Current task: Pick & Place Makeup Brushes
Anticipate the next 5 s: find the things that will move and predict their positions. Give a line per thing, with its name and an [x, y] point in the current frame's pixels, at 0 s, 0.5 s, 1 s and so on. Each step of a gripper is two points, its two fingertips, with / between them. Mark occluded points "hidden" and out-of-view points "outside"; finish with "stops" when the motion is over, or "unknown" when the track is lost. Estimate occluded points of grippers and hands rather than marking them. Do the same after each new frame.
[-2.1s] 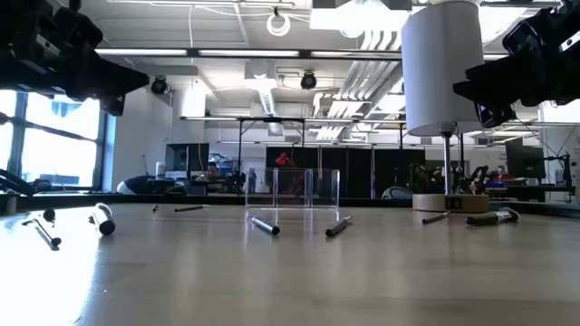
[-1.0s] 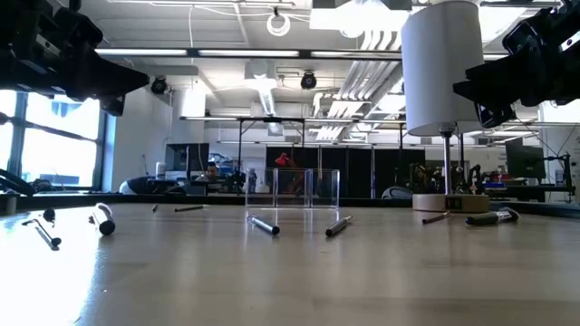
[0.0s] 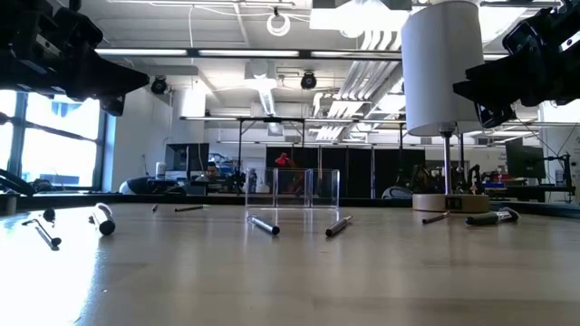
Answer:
robot's left gripper: [146, 85]/[146, 84] [146, 85]/[146, 84] [151, 62]/[151, 62] [193, 75]/[193, 75] [177, 135]/[188, 133] [161, 172]/[179, 170] [145, 191]/[164, 190] [146, 208]/[164, 208] [147, 208]/[165, 207] [155, 207]/[157, 207] [162, 206]/[162, 206]

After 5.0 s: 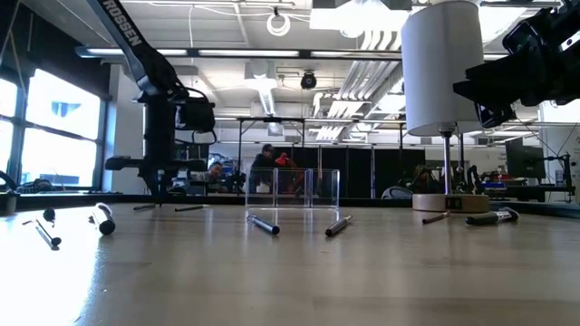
thin black makeup brush with small head: [148, 206] [159, 201] [211, 156] [250, 129] [262, 142] [266, 165] [268, 174] [269, 176] stops
robot's left gripper: [162, 206]/[162, 206] [180, 190]/[180, 190] [229, 125]/[229, 125] [255, 88]/[255, 88] [270, 112]/[270, 112] [269, 121]/[274, 119] [283, 81]/[291, 73] [275, 45]/[275, 44] [193, 69]/[193, 69] [144, 74]/[144, 74] [143, 65]/[143, 65]
robot's right gripper: [467, 74]/[455, 86] [467, 74]/[455, 86] [467, 75]/[455, 86] [467, 74]/[455, 86] [467, 74]/[455, 86] [467, 74]/[455, 86] [467, 75]/[455, 86] [467, 74]/[455, 86] [466, 64]/[454, 77] [463, 31]/[453, 50] [454, 38]/[448, 54]

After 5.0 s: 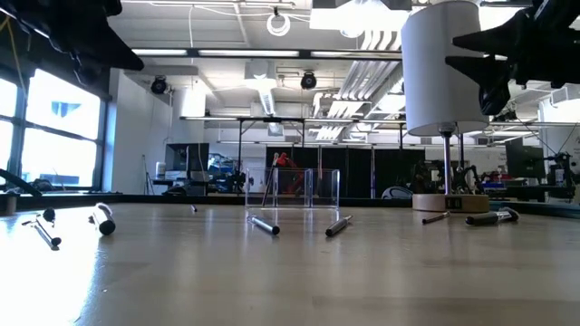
thick black powder brush: [493, 217] [493, 217] [493, 217] [493, 217] [489, 212] [486, 207] [413, 152] [323, 84] [321, 131] [322, 165] [326, 176]
robot's left gripper: [143, 65]/[143, 65] [141, 76]/[141, 76] [135, 75]/[135, 75] [129, 73]/[129, 73] [129, 74]/[129, 74] [131, 75]/[131, 75] [135, 76]/[135, 76] [146, 73]/[146, 73] [154, 66]/[154, 66] [154, 66]/[154, 66] [162, 68]/[163, 62]
robot's right gripper: [454, 38]/[448, 54] [404, 49]/[406, 55] [433, 116]/[445, 118] [497, 200]/[533, 202] [501, 224]/[527, 226] [498, 215]/[499, 215] [386, 105]/[387, 105] [319, 63]/[320, 63] [310, 119]/[310, 119] [312, 117]/[318, 116] [331, 92]/[335, 96]

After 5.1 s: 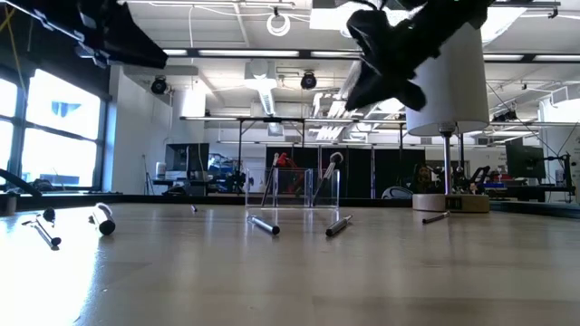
black eyebrow comb brush: [45, 230] [45, 230] [45, 230] [45, 230] [45, 230] [45, 230] [26, 227] [43, 155] [186, 85] [259, 82] [295, 99]
robot's left gripper: [167, 61]/[169, 55] [188, 56]/[200, 48] [66, 114]/[99, 112] [19, 169]/[63, 173] [22, 212]/[67, 216] [16, 221]/[59, 227] [34, 228]/[40, 229] [60, 147]/[60, 147] [234, 64]/[234, 64] [345, 41]/[346, 41] [314, 72]/[314, 72]
robot's right gripper: [349, 110]/[350, 111] [429, 151]/[430, 151] [453, 185]/[453, 185] [464, 183]/[464, 183] [466, 181]/[466, 181] [466, 178]/[466, 178] [465, 177]/[465, 177] [458, 174]/[458, 174] [438, 162]/[438, 163] [427, 157]/[427, 157] [405, 143]/[405, 143]

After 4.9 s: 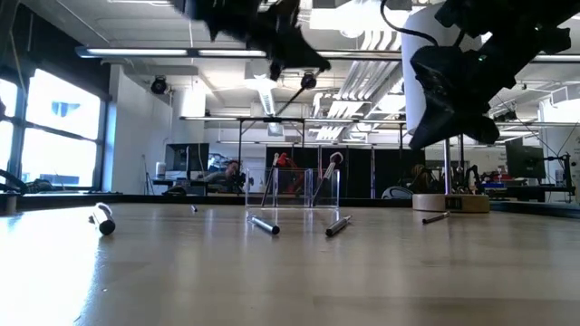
black eyebrow comb brush: [297, 93] [286, 121] [300, 149] [297, 164] [295, 179] [294, 185] stops
robot's left gripper: [324, 66]/[324, 66] [288, 91]/[288, 91] [304, 124]/[305, 123] [316, 117]/[317, 112] [314, 91]/[316, 83] [262, 77]/[263, 77] [233, 119]/[233, 119] [165, 113]/[165, 113] [155, 95]/[155, 95] [157, 94]/[157, 94] [170, 88]/[170, 88]
robot's right gripper: [410, 147]/[410, 147] [396, 131]/[396, 131] [394, 128]/[394, 128] [397, 134]/[397, 134] [423, 156]/[423, 156] [434, 162]/[434, 163] [422, 131]/[422, 131] [484, 132]/[484, 132] outside outside outside

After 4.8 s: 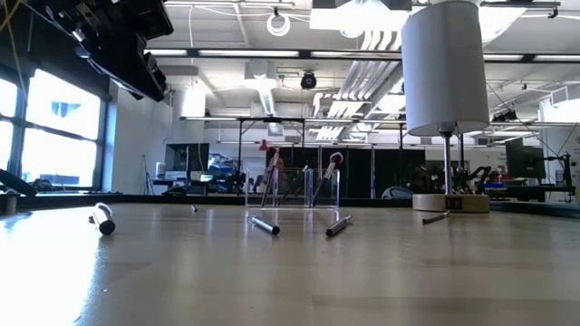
slim black fine-tipped brush: hidden hidden hidden hidden hidden hidden [456, 59] [372, 73] [319, 56] [302, 67] [286, 79]
robot's left gripper: [161, 95]/[161, 95] [172, 86]/[172, 86] [172, 87]/[172, 87] [173, 87]/[173, 87] [196, 63]/[196, 63] [215, 64]/[212, 51] [231, 45]/[221, 32] [271, 67]/[265, 72] [291, 66]/[286, 73] [302, 61]/[299, 67] [295, 78]/[295, 79]
robot's right gripper: outside outside outside outside outside outside [562, 47]/[562, 47] [440, 48]/[440, 48] [369, 35]/[369, 35] [352, 24]/[352, 24] [344, 24]/[344, 24]

